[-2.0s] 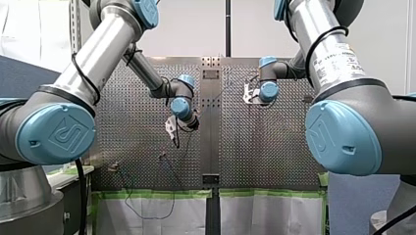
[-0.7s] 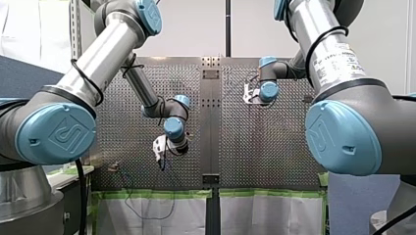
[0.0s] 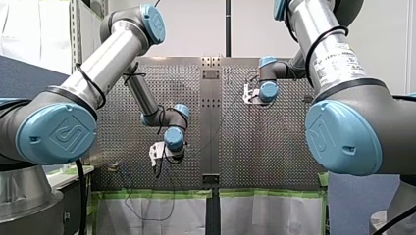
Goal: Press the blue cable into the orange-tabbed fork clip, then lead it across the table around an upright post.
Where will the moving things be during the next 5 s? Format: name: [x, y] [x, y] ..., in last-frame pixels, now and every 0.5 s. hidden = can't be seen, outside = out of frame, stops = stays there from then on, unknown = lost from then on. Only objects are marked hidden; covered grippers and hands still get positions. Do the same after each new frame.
blue cable: [182, 157] [182, 157] [182, 157] [182, 157] [182, 155] [182, 154] [183, 152] [184, 151] [185, 149] [187, 149] [189, 149]
robot's left gripper: [180, 155] [173, 157] [170, 160] stops
robot's right gripper: [263, 100] [263, 100] [263, 100] [263, 102] [264, 104] [266, 109] [266, 110] [269, 115] [271, 118] [274, 121] [277, 124]

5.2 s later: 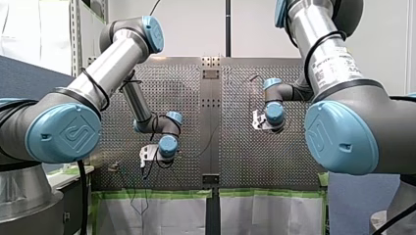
blue cable: [190, 149] [192, 148] [196, 146] [195, 165] [195, 184] [195, 191] [194, 195] [194, 199] stops
robot's left gripper: [168, 158] [168, 158] [168, 158] [169, 159] [172, 159] [173, 159] [176, 162] [191, 152] [197, 135] [205, 113] [220, 95]
robot's right gripper: [277, 126] [280, 133] [282, 145] [284, 159] [286, 175] [287, 179] [288, 179] [288, 176] [287, 167] [286, 153] [285, 161]

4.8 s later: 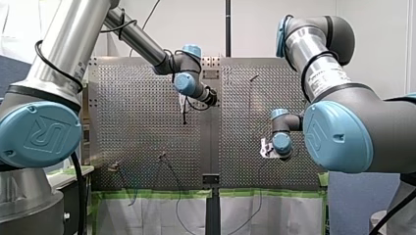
robot's left gripper: [215, 99] [224, 89] [227, 78] [235, 71] [240, 64] [237, 51] [234, 52] [238, 53] [242, 61] [239, 63] [233, 67]
robot's right gripper: [286, 155] [285, 164] [283, 164] [281, 164] stops

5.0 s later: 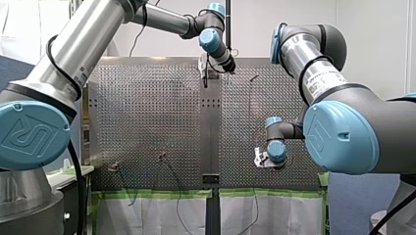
blue cable: [190, 198] [190, 198] [190, 198] [190, 193] [191, 185] [192, 175] [193, 165] [194, 157] [196, 149] [196, 143] [196, 138]
robot's left gripper: [233, 67] [232, 68] [232, 68] [231, 69] [226, 73] [227, 78] [224, 86] [222, 86] [229, 84] [233, 72] [236, 59]
robot's right gripper: [279, 165] [279, 165] [280, 164] [278, 151] [276, 135] [277, 119] [274, 96] [277, 81] [279, 60] [281, 41] [282, 33]

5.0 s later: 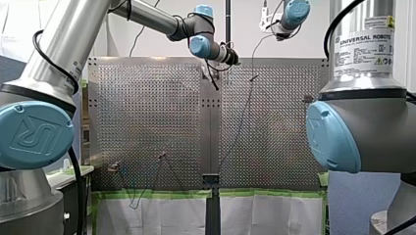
blue cable: [196, 138] [196, 141] [196, 141] [196, 141] [195, 141] [195, 140] [193, 140] [191, 140] [191, 141] [190, 143] [190, 144]
robot's left gripper: [236, 59] [238, 46] [250, 45] [256, 42] [255, 49] [253, 58] [250, 65] [244, 69] stops
robot's right gripper: [282, 33] [282, 42] [279, 42] [277, 40] [277, 38] [277, 37] [276, 37] [276, 37] [277, 44] [277, 52] [277, 67]

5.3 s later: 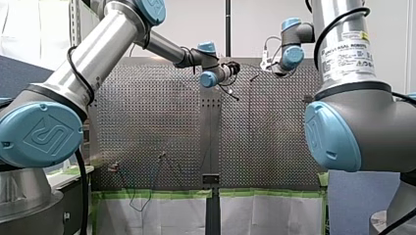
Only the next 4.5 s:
blue cable: [190, 145] [192, 146] [193, 146] [194, 145] [196, 145] [198, 142] [202, 140] [206, 139] [209, 137] [213, 137]
robot's left gripper: [239, 66] [240, 73] [241, 83] [240, 85] [239, 89] [237, 90] [236, 91] [235, 91] stops
robot's right gripper: [279, 71] [286, 74] [286, 84] [284, 100] [284, 115] [288, 131] [289, 145] [292, 157] [294, 171] [296, 178]

